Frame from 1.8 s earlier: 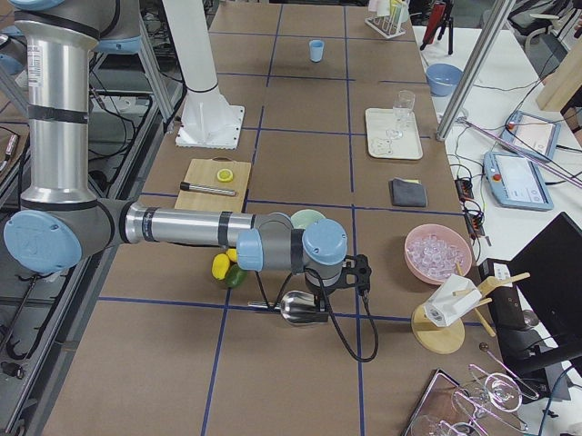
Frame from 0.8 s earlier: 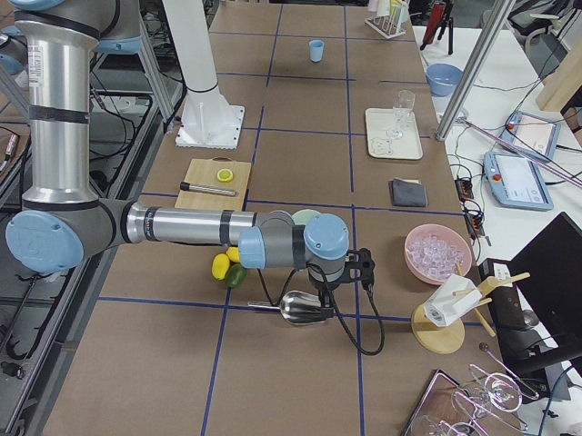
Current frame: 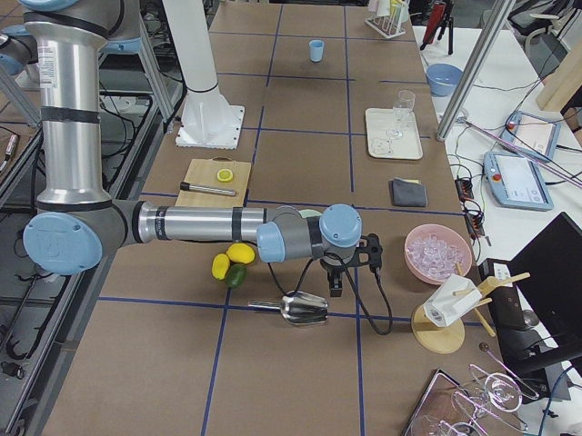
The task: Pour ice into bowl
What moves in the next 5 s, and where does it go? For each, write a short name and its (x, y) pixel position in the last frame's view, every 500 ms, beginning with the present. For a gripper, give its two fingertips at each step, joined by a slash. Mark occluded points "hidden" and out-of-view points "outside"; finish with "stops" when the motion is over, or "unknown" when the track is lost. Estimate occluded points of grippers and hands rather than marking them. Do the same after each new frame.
light green bowl: (307, 224) (307, 224) (307, 224) (307, 224) (307, 224) (313, 203) (324, 165) (324, 127) (321, 103) (318, 93) (316, 87)
robot's left gripper: outside/(342, 3) outside/(338, 4) (337, 1)/(334, 9) (336, 2)/(332, 10) (336, 3)/(332, 10) (332, 9)/(328, 17) (315, 15)/(312, 21) (309, 27)/(308, 34) (306, 37)/(306, 45) (311, 37)/(312, 45) (310, 40)/(311, 48)
robot's right gripper: (332, 256)/(333, 287) (331, 236)/(331, 263) (321, 223)/(320, 247) (309, 231)/(307, 254) (307, 241)/(306, 246) (306, 224)/(306, 225) (317, 182)/(317, 184) (321, 137)/(321, 138) (312, 108)/(312, 109) (314, 99)/(314, 100) (311, 96)/(311, 97)

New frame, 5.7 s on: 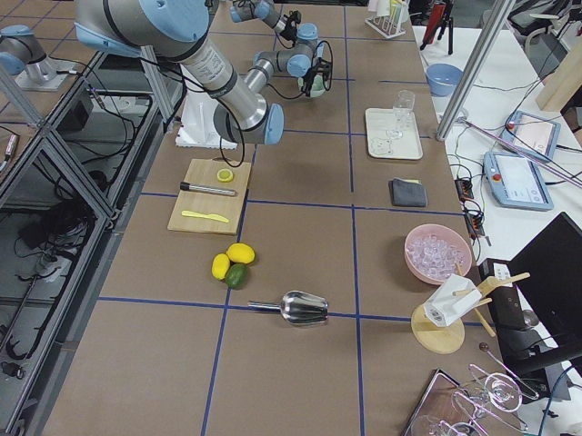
light blue cup: (316, 51) (316, 51) (316, 51) (316, 51) (318, 49) (320, 47) (323, 44) (325, 43) (327, 42) (329, 42) (325, 50)
robot's left gripper: (309, 44)/(309, 53) (311, 47)/(311, 57) (313, 47)/(313, 57) (314, 50)/(314, 60) (315, 48)/(316, 57) (317, 49)/(318, 57) (323, 45)/(323, 52) (328, 42)/(328, 49) (332, 43)/(330, 52) (334, 38)/(332, 50) (333, 43)/(330, 56)
robot's right gripper: (308, 95)/(308, 96) (310, 89)/(307, 96) (312, 79)/(306, 93) (317, 81)/(312, 94) (321, 93)/(317, 106) (321, 101)/(317, 115) (319, 105)/(315, 119) (316, 109)/(313, 125) (311, 119)/(308, 135) stops

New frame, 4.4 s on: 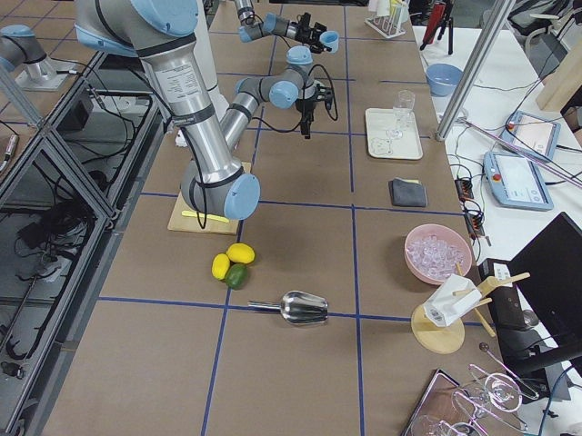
light blue cup: (329, 41) (326, 49) (323, 56) (323, 55) (323, 54) (322, 53) (322, 52) stops
robot's left gripper: (334, 38)/(332, 50) (333, 41)/(331, 54) (329, 52)/(326, 65) (329, 50)/(325, 63) (329, 47)/(326, 60) (328, 47)/(325, 58) (328, 47)/(325, 56) stops

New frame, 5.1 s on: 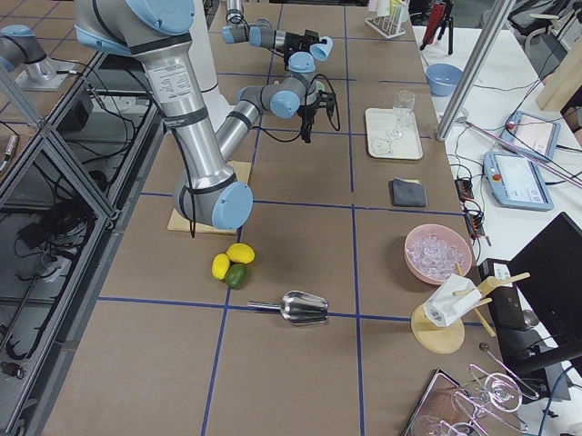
light blue cup: (321, 48) (320, 49) (319, 50) (318, 51) (320, 43) (323, 35) (323, 32) (323, 33) (322, 35) stops
robot's left gripper: (328, 43)/(324, 52) (325, 50)/(320, 60) (323, 52)/(316, 64) (325, 48)/(320, 61) (326, 40)/(322, 51) (328, 32)/(325, 41) (328, 29)/(325, 38) (326, 32)/(323, 39) (324, 35)/(321, 42) stops
robot's right gripper: (311, 124)/(308, 142) (311, 124)/(308, 141) (310, 119)/(307, 137) (304, 113)/(300, 130) (300, 106)/(296, 123) (305, 95)/(300, 112) (312, 85)/(307, 100) (313, 88)/(309, 102) (311, 92)/(307, 104) (308, 99)/(306, 102) (311, 90)/(311, 91)

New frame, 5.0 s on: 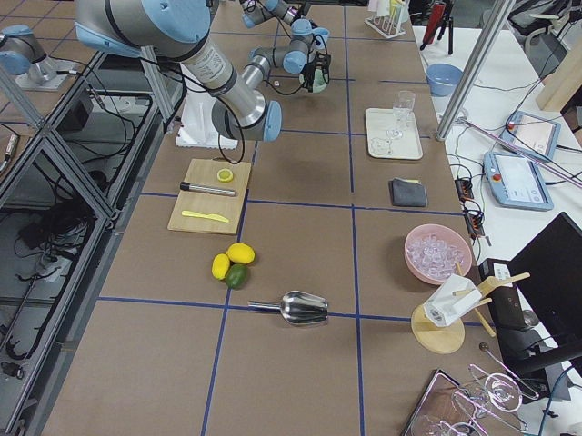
light green bowl: (314, 81) (319, 84) (323, 86) (328, 89) (331, 105) (332, 121) (329, 137) (324, 162) (315, 196) (311, 218) (307, 239)
robot's left gripper: (323, 37)/(320, 44) (322, 40)/(320, 46) (323, 43)/(321, 50) (323, 43)/(320, 51) (322, 41)/(319, 51) (322, 39)/(318, 49) (325, 33)/(320, 44) (334, 28)/(329, 39) (347, 19)/(341, 32) (352, 8)/(345, 20) (351, 5)/(345, 16)
robot's right gripper: (311, 91)/(310, 92) (319, 77)/(319, 77) (324, 80)/(324, 80) (325, 100)/(325, 101) (328, 119)/(328, 120) (328, 135)/(328, 136) (328, 146)/(328, 147) (321, 172)/(321, 172) (313, 214)/(313, 215) (307, 249)/(307, 250) (313, 245)/(312, 257)

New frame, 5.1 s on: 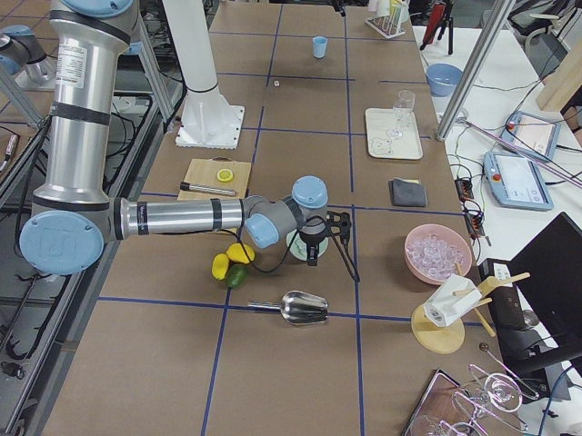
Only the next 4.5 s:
robot's left gripper: (351, 5)/(344, 16) outside/(349, 7) outside outside stops
robot's right gripper: (315, 244)/(314, 262) (321, 262)/(325, 291) (319, 266)/(325, 299) (312, 272)/(316, 305) (311, 275)/(313, 309) (310, 276)/(313, 309) (312, 275)/(314, 309) (323, 275)/(324, 308) (330, 275)/(329, 308) (330, 274)/(329, 308)

